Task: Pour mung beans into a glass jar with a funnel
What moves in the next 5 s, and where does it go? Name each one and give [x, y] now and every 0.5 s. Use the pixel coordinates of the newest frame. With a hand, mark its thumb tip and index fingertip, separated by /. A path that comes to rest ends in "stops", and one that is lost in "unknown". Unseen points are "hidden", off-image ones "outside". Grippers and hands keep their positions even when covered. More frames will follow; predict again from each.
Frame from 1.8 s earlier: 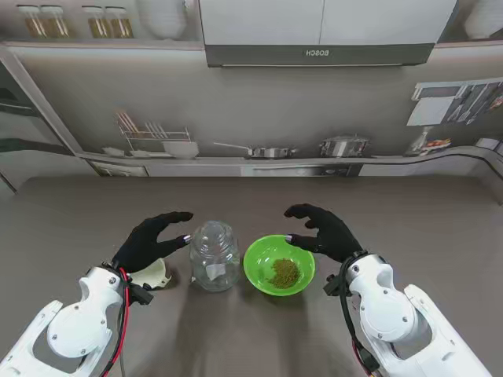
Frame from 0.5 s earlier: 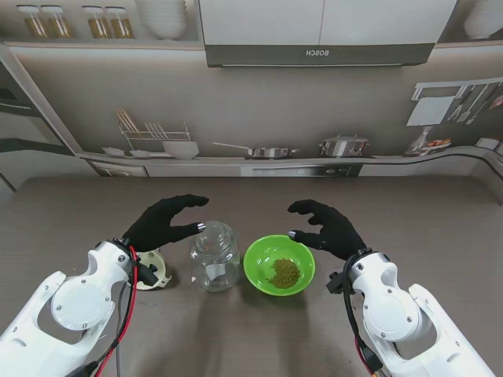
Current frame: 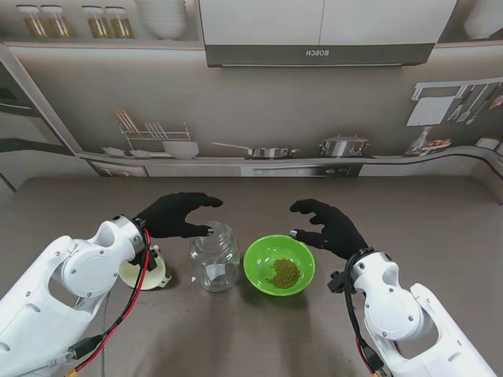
clear glass lid: [213, 236] [213, 236] [213, 236] [213, 236] [213, 236] [213, 236] [212, 235] [211, 233] [209, 228] [179, 221] [133, 229]
left hand: [212, 231]/[222, 203] [218, 242]/[230, 214] [217, 245]/[230, 218] [217, 248]/[228, 221] [219, 249]/[225, 222] [222, 249]/[224, 220] [222, 248]/[221, 219] [221, 244]/[219, 217] [221, 239]/[219, 212] [191, 233]/[186, 205] [146, 239]/[138, 211]

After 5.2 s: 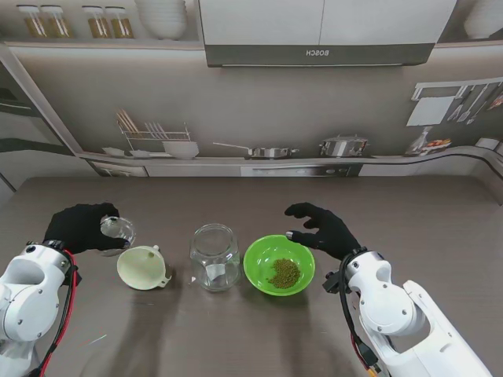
clear glass lid: [116, 235] [90, 265] [92, 279] [95, 288] [94, 292] stops
left hand: [129, 244]/[119, 216] [105, 272]/[91, 245] [106, 283]/[93, 259] [108, 291]/[95, 268] [106, 295]/[95, 272] [106, 295]/[96, 271] [107, 295]/[97, 269] [111, 288]/[105, 256] [124, 274]/[119, 236] [138, 266]/[136, 231] [148, 261]/[142, 233]

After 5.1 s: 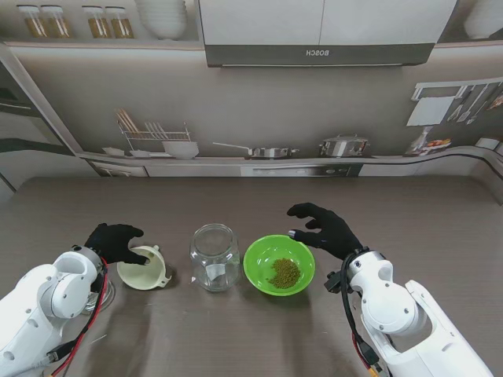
cream plastic funnel: [143, 268] [142, 267] [144, 266] [148, 254] [156, 233] [180, 225] [195, 230] [204, 231] [213, 231] stops
left hand: [149, 261]/[143, 233] [143, 253]/[140, 241] [144, 252]/[142, 240] [145, 243]/[141, 230] [153, 226]/[147, 207] [180, 221]/[171, 200] [193, 225]/[189, 203] [200, 227]/[196, 204] [208, 229]/[202, 206] [211, 227]/[204, 205] [211, 225]/[201, 204]

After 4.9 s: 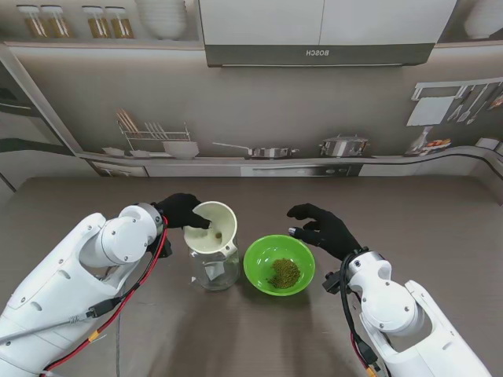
left hand: [211, 225]/[201, 204] [212, 225]/[202, 205] [213, 225]/[203, 205] [211, 224]/[204, 204] [210, 218]/[207, 200] [206, 217]/[206, 194] [201, 229]/[204, 202] [200, 235]/[204, 207] [195, 237]/[199, 208] stops
right hand: [289, 231]/[287, 214] [289, 231]/[288, 214] [289, 230]/[287, 214] [289, 230]/[287, 214] [288, 230]/[287, 214] [287, 231]/[285, 215] [283, 234]/[280, 217] [281, 237]/[279, 221] [279, 237]/[279, 220] [281, 243]/[281, 222] [281, 248]/[281, 228]

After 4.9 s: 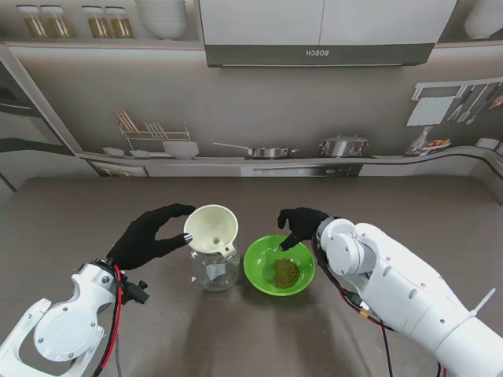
green plastic bowl: [279, 265] [279, 265] [279, 265] [279, 265] [277, 267] [277, 268] [277, 272] [277, 270] [277, 263] [279, 252] [283, 226]
mung beans: [284, 273] [284, 273] [284, 273] [284, 273] [283, 276] [283, 275] [283, 278] [284, 275] [283, 270] [284, 260] [288, 235]
right hand: [281, 247]/[281, 228] [283, 250]/[283, 230] [286, 252]/[284, 234] [287, 258]/[280, 232] [286, 260]/[276, 235] [287, 257]/[276, 234] [286, 258]/[277, 236] [288, 254]/[282, 233] [289, 247]/[287, 227] [292, 237]/[294, 216] [298, 212]/[302, 191]

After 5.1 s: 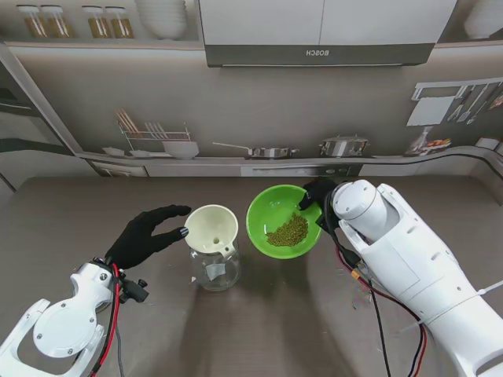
green plastic bowl: [284, 221] [270, 196] [244, 186] [233, 181] [224, 180] [220, 182] [218, 184] stops
mung beans: [288, 231] [272, 214] [248, 203] [235, 199] [226, 201] [224, 202] [220, 215] [217, 247] [216, 274] stops
right hand: [299, 207]/[303, 187] [287, 182]/[293, 161] [263, 171]/[270, 150] [251, 165]/[257, 145] [241, 161]/[245, 144] [236, 161]/[238, 146] [232, 162]/[233, 149] [229, 164]/[230, 153] stops

